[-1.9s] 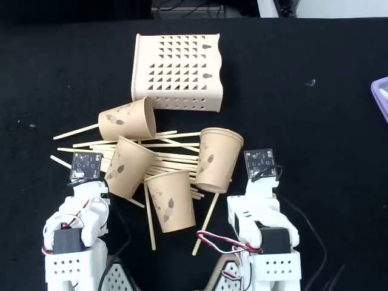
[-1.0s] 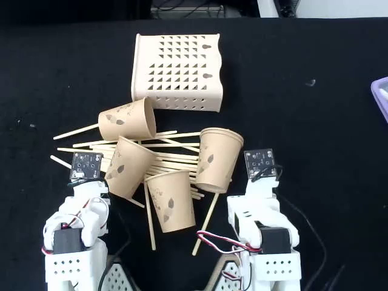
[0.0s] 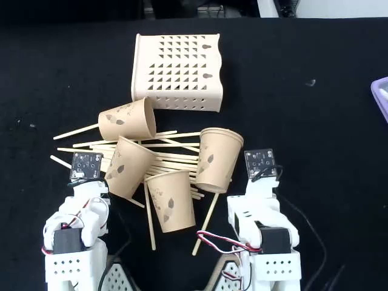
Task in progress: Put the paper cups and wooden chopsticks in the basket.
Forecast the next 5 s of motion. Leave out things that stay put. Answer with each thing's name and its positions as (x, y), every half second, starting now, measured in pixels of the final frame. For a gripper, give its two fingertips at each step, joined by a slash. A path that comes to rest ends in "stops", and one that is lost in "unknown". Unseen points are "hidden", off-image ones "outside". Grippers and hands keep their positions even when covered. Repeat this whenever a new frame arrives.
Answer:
beige perforated plastic basket: (177, 73) (177, 73) (177, 73) (177, 73) (174, 73) (170, 73) (166, 73) (148, 57) (142, 53) (118, 55) (112, 56)
left gripper: (96, 197)/(91, 198) (96, 197)/(91, 198) (70, 162)/(59, 164) (71, 109)/(46, 113) (85, 85)/(60, 89) (107, 80)/(92, 85) (130, 74)/(124, 80) (115, 77)/(110, 82) (110, 78)/(105, 84) (105, 84)/(101, 89) (77, 63)/(72, 67)
right gripper: (240, 200)/(246, 199) (237, 176)/(247, 175) (248, 125)/(273, 119) (259, 94)/(285, 90) (258, 91)/(282, 90) (250, 108)/(270, 108) (241, 126)/(258, 126) stops

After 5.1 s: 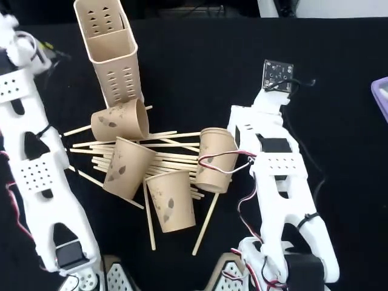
beige perforated plastic basket: (112, 56) (112, 56) (112, 56) (114, 59) (162, 64) (184, 72) (191, 74) (194, 74) (196, 70) (194, 62) (192, 59)
brown paper cup: (121, 121) (121, 121) (121, 121) (121, 121) (127, 122) (131, 119) (133, 118) (134, 118) (137, 116) (141, 113) (142, 112)
left gripper: (70, 57)/(65, 61) (103, 36)/(94, 53) (112, 52)/(105, 65) (109, 58)/(102, 65) (157, 70)/(149, 72) (172, 79)/(165, 80) (173, 79)/(165, 80) (171, 78)/(162, 79) (168, 62)/(152, 75) (157, 57)/(147, 67) (154, 55)/(146, 64)
right gripper: (240, 127)/(257, 127) (240, 127)/(257, 127) (240, 127)/(257, 127) (240, 127)/(257, 127) (250, 120)/(267, 121) (235, 90)/(252, 87) (232, 84)/(249, 81) (234, 85)/(250, 82) (237, 88)/(253, 85) (233, 70)/(250, 68) (231, 62)/(246, 61)

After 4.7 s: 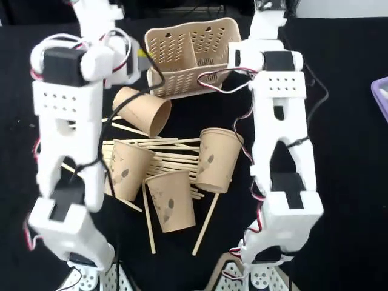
beige perforated plastic basket: (193, 59) (192, 59) (190, 59) (183, 65) (172, 75) (171, 81) (185, 84) (199, 86) (204, 84) (201, 85) (182, 85)
nested brown paper cups: (218, 159) (218, 159) (218, 159) (219, 162) (221, 167) stops
brown paper cup: (142, 112) (142, 112) (142, 112) (141, 117) (138, 125) (137, 130) (138, 131) stops
left gripper: (153, 55)/(145, 64) (154, 55)/(147, 64) (156, 56)/(148, 64) (150, 62)/(142, 69) (140, 71)/(132, 77) (131, 73)/(124, 78) (126, 63)/(117, 71) (120, 54)/(111, 64) (136, 48)/(126, 61) (167, 50)/(154, 64) (152, 64)/(140, 72)
right gripper: (232, 62)/(249, 61) (230, 62)/(244, 61) (229, 62)/(240, 62) (221, 68)/(230, 67) (209, 78)/(217, 76) (204, 82)/(214, 80) (212, 77)/(227, 74) (220, 73)/(240, 68) (232, 76)/(250, 73) (237, 85)/(248, 84) (218, 86)/(227, 84)

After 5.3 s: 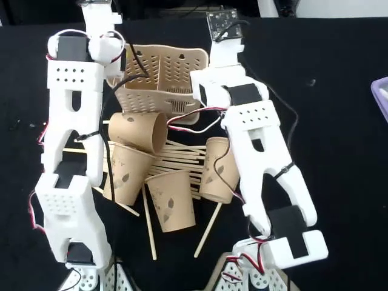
brown paper cup: (172, 200) (172, 200) (172, 200) (172, 200) (172, 200) (172, 200) (172, 201) (170, 205) (172, 211) (173, 216) (185, 124)
left gripper: (126, 66)/(118, 73) (123, 59)/(114, 68) (102, 55)/(93, 65) (67, 53)/(60, 63) (82, 103)/(71, 110) (102, 158)/(87, 162) (92, 172)/(80, 181) stops
right gripper: (197, 86)/(205, 84) (195, 78)/(207, 75) (207, 75)/(222, 71) (227, 75)/(246, 70) (222, 124)/(239, 112) (205, 177)/(217, 160) (171, 197)/(175, 177) (170, 194)/(171, 178) (169, 194)/(170, 184) (169, 198)/(170, 192) (189, 141)/(192, 133)

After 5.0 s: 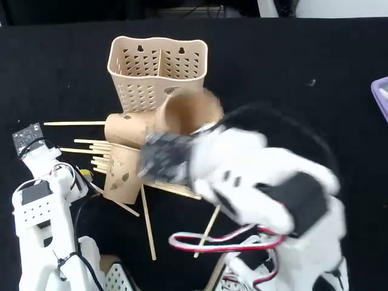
brown paper cup: (185, 124) (191, 60) (190, 44) (181, 65) stops
nested brown paper cups: (222, 169) (222, 169) (222, 169) (222, 169) (222, 169) (222, 169) (222, 169) (223, 169) (227, 156) (234, 112) (244, 47)
right gripper: (189, 141)/(192, 133) (187, 77)/(192, 71) (186, 58)/(190, 52) (181, 62)/(193, 45) (227, 59)/(244, 46) (230, 153)/(242, 137) (222, 162)/(230, 145) (224, 161)/(227, 151) (227, 152)/(229, 144) (233, 117)/(236, 111) (243, 66)/(248, 60)

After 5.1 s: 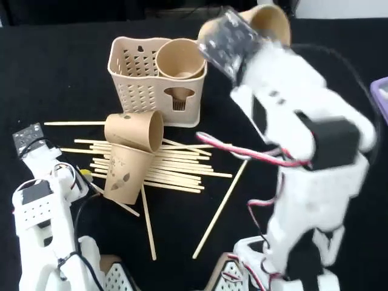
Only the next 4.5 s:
nested brown paper cups: (246, 34) (206, 30) (189, 39) (189, 45) (183, 56) (179, 60) (181, 60) (186, 54) (184, 57) (182, 59)
right gripper: (244, 56)/(250, 50) (200, 49)/(205, 43) (184, 55)/(189, 49) (183, 59)/(191, 48) (180, 62)/(191, 47) (179, 58)/(192, 45) (172, 77)/(184, 65) (175, 77)/(188, 66) (160, 114)/(175, 101) (145, 152)/(161, 136)

